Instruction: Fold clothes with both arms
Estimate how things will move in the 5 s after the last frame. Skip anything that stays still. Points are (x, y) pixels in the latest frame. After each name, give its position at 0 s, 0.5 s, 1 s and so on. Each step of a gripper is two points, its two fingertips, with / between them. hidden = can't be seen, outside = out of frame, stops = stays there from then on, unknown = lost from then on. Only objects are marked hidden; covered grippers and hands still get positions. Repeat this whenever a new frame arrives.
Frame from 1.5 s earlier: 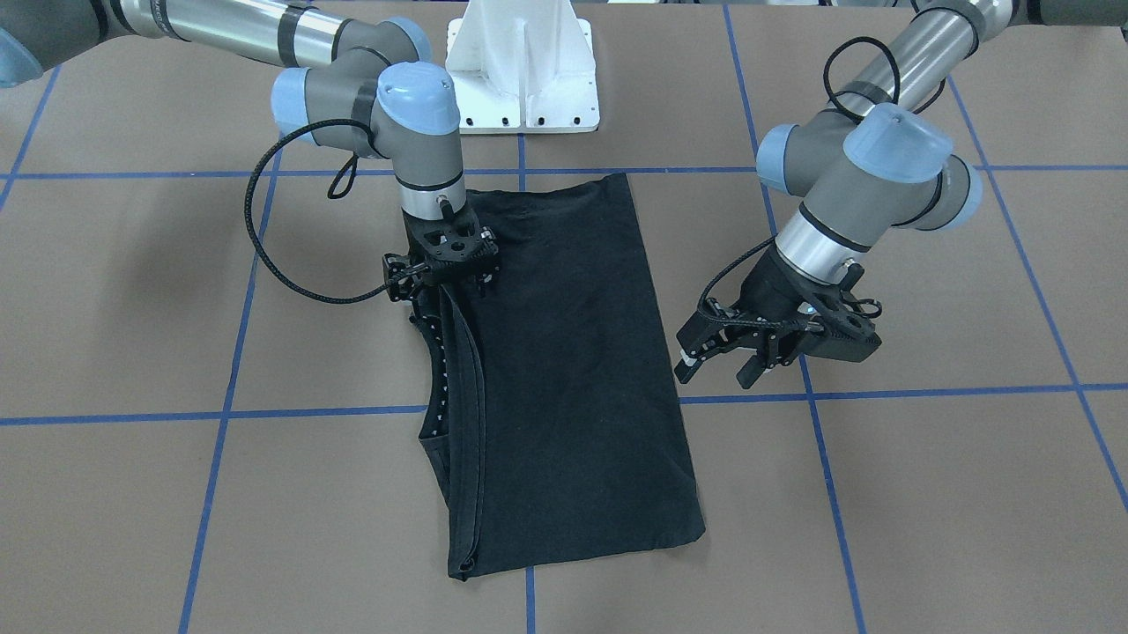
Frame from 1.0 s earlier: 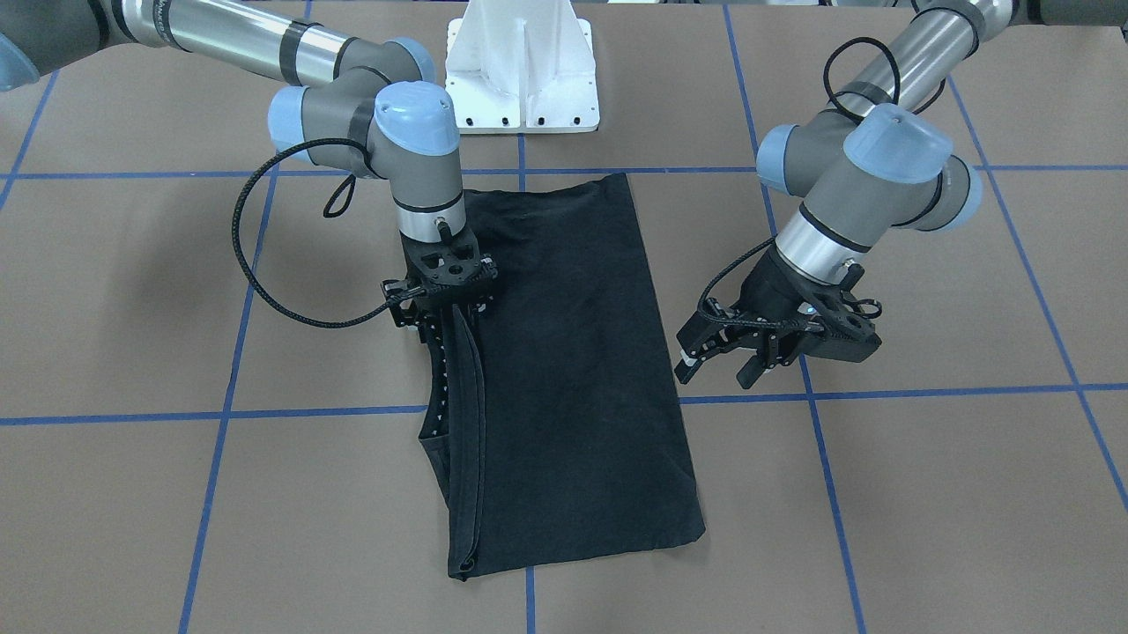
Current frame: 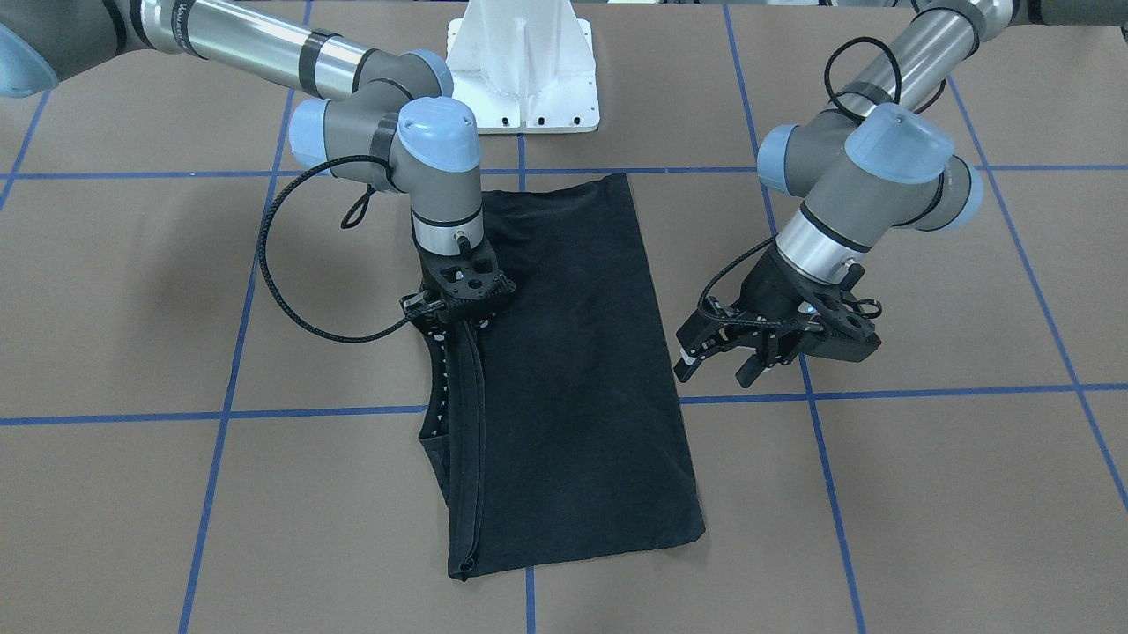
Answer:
robot's right gripper: (474, 341)/(448, 349) (471, 341)/(451, 347) (467, 342)/(456, 345) (463, 342)/(462, 343) (438, 337)/(437, 337) (418, 334)/(417, 334) (428, 334)/(396, 343) (444, 335)/(382, 352) (447, 356)/(384, 373) (445, 369)/(382, 385) (418, 399)/(352, 415)

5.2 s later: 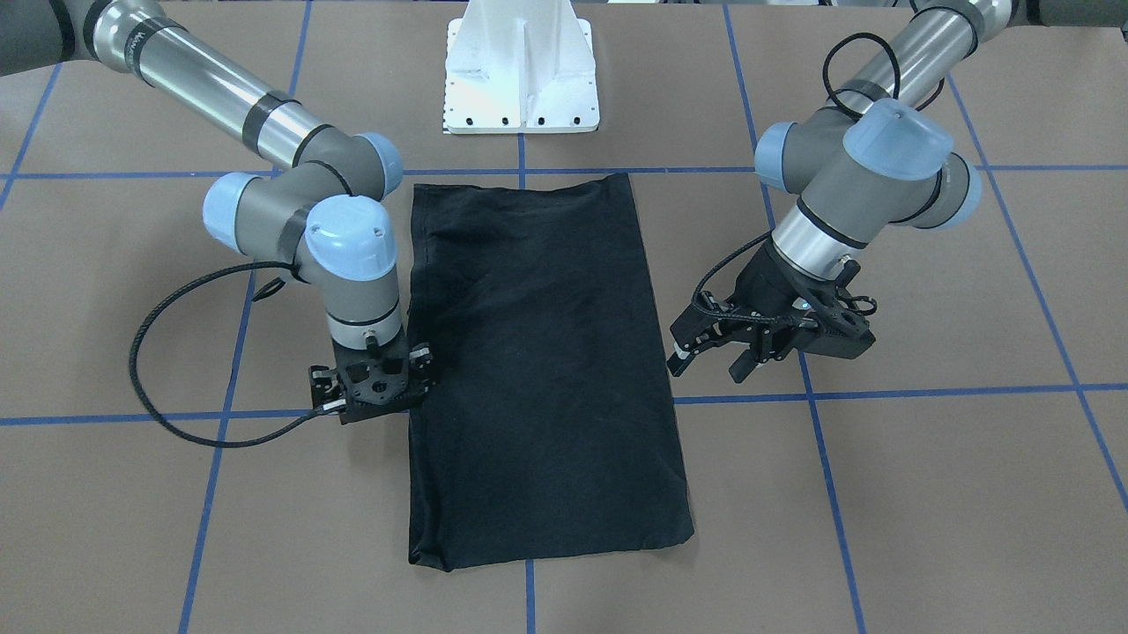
robot's left gripper: (729, 379)/(672, 372) (727, 378)/(669, 370) (719, 350)/(661, 334) (726, 294)/(675, 279) (687, 240)/(644, 230) (652, 207)/(612, 203) (649, 193)/(610, 191) (638, 185)/(601, 182) (630, 179)/(597, 176) stops
robot's right gripper: (383, 416)/(316, 433) (372, 424)/(302, 446) (398, 406)/(327, 427) (402, 329)/(337, 340) (430, 257)/(373, 267) (440, 235)/(388, 246) (448, 229)/(396, 241) (450, 224)/(398, 236) stops

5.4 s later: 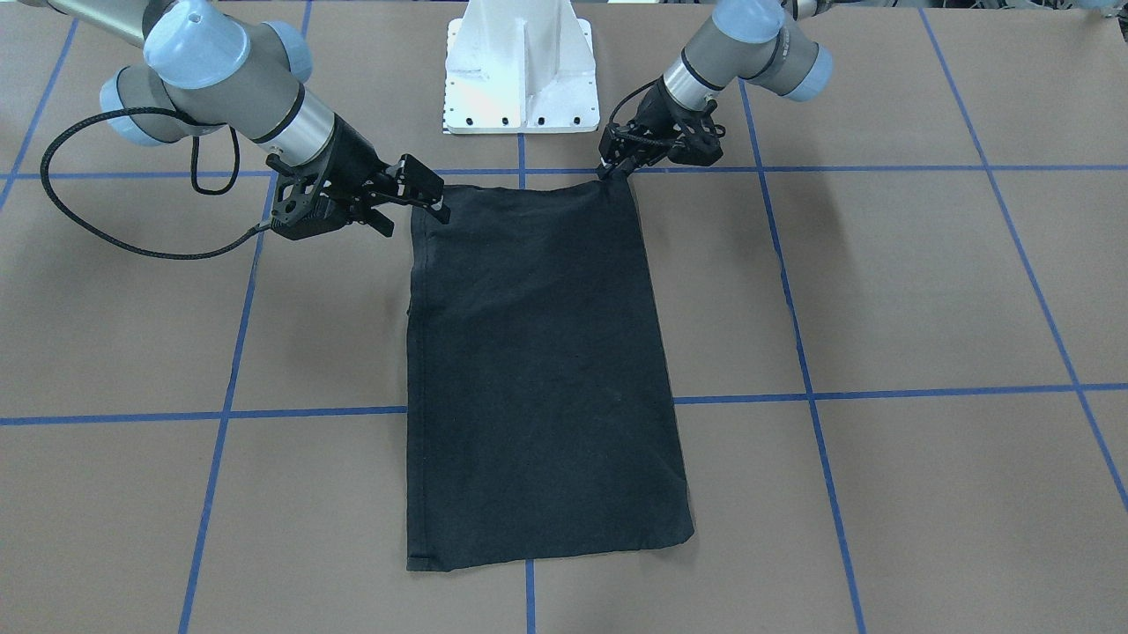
robot's right gripper: (447, 219)/(395, 232) (446, 219)/(394, 232) (446, 220)/(394, 232) (446, 221)/(394, 233) (445, 223)/(394, 232) (454, 223)/(406, 222) (467, 212)/(419, 202) (468, 208)/(419, 194) stops

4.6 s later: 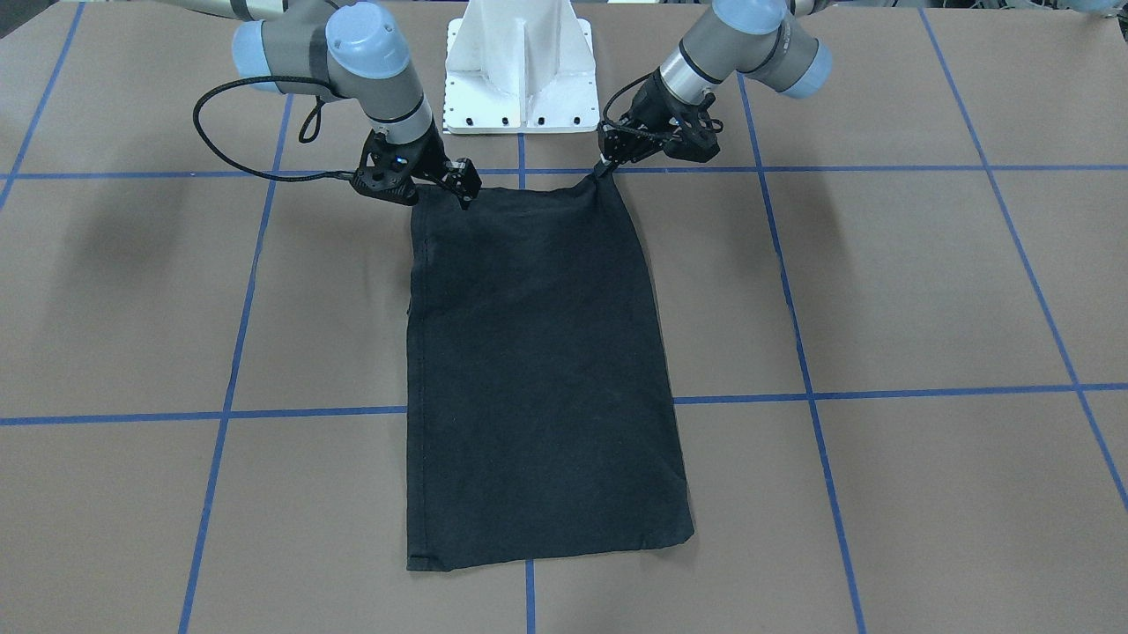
black garment: (539, 375) (539, 375) (539, 375) (539, 375) (539, 375) (539, 375) (539, 375) (539, 375) (539, 375) (528, 344) (518, 313)
robot's left gripper: (598, 176)/(597, 176) (598, 176)/(597, 176) (598, 176)/(597, 176) (598, 176)/(597, 175) (596, 175)/(595, 175) (596, 175)/(594, 175) (596, 176)/(595, 176) (595, 176)/(594, 176) (594, 162)/(593, 162) (597, 152)/(596, 152) (596, 139)/(595, 139)
robot's right gripper: (463, 205)/(412, 194) (462, 205)/(411, 195) (461, 205)/(410, 195) (457, 206)/(410, 196) (452, 207)/(415, 199) (447, 206)/(423, 201) (437, 206)/(435, 205) (442, 204)/(440, 204) (433, 200)/(431, 200) (413, 163)/(411, 163) (418, 134)/(416, 134)

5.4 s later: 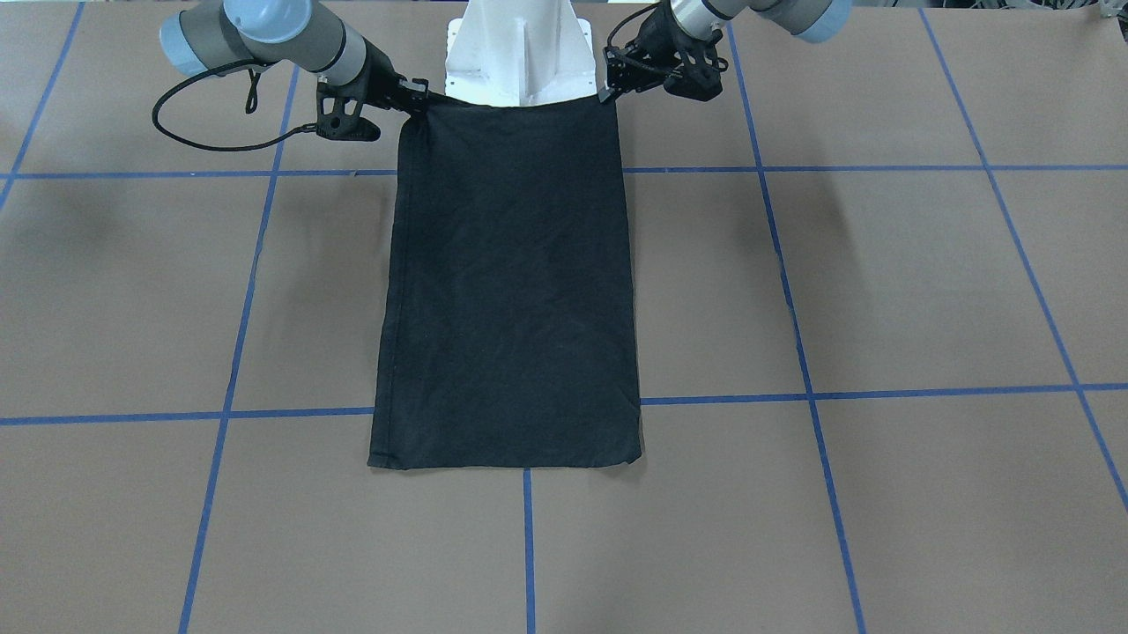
black garment: (509, 289) (517, 262) (519, 279) (519, 302) (520, 324) (520, 331) (520, 334) (519, 338) (519, 342) stops
robot's left gripper: (601, 102)/(600, 101) (594, 72)/(594, 72) (586, 88)/(585, 88) (590, 141)/(589, 141) (627, 253)/(626, 253) (639, 314)/(638, 314) (638, 328)/(637, 328) (644, 338)/(643, 338) (638, 356)/(637, 356) (638, 388)/(637, 389) (645, 405)/(644, 405)
robot's right gripper: (423, 114)/(421, 114) (422, 92)/(421, 92) (414, 124)/(412, 124) (408, 168)/(406, 168) (411, 251)/(409, 251) (406, 317)/(405, 317) (407, 343)/(405, 342) (399, 358)/(397, 358) (401, 377)/(400, 377) (397, 386)/(395, 385) (391, 396)/(389, 395)

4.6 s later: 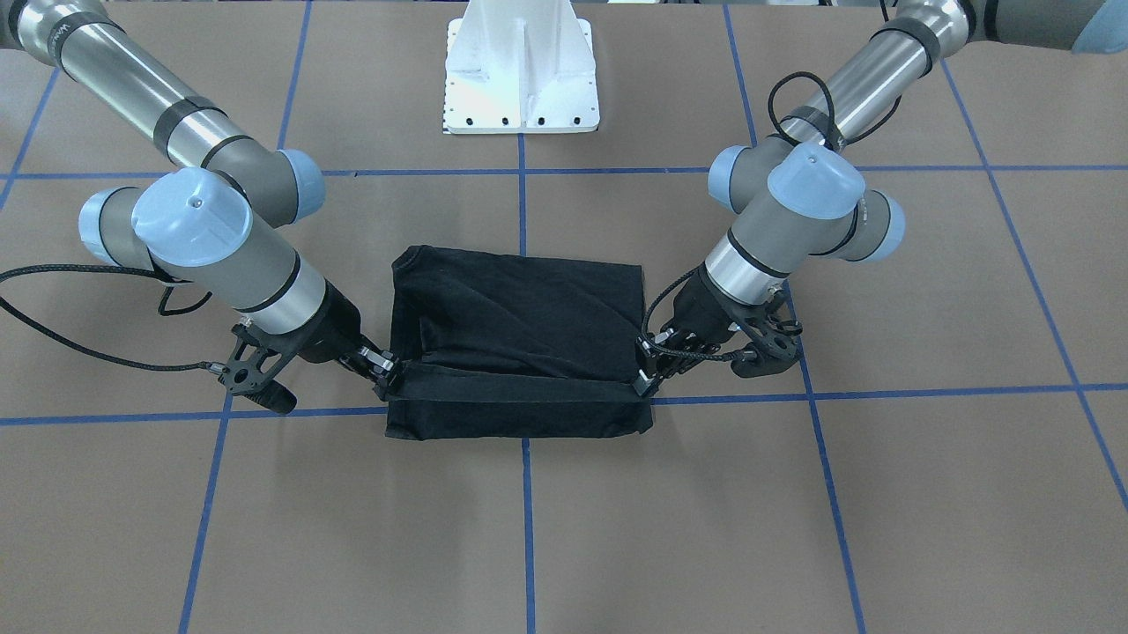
robot's left gripper: (640, 392)/(639, 392) (645, 405)/(643, 405) (661, 402)/(626, 407) (692, 411)/(644, 420) (707, 411)/(660, 421) (717, 412)/(670, 421) stops
robot's right gripper: (397, 387)/(395, 386) (392, 398)/(389, 396) (407, 412)/(368, 392) (420, 407)/(369, 389) (438, 384)/(377, 393) (467, 362)/(407, 389) (467, 361)/(425, 383) (458, 366)/(437, 377) (456, 374)/(436, 384) (462, 373)/(438, 385) (455, 376)/(449, 379)

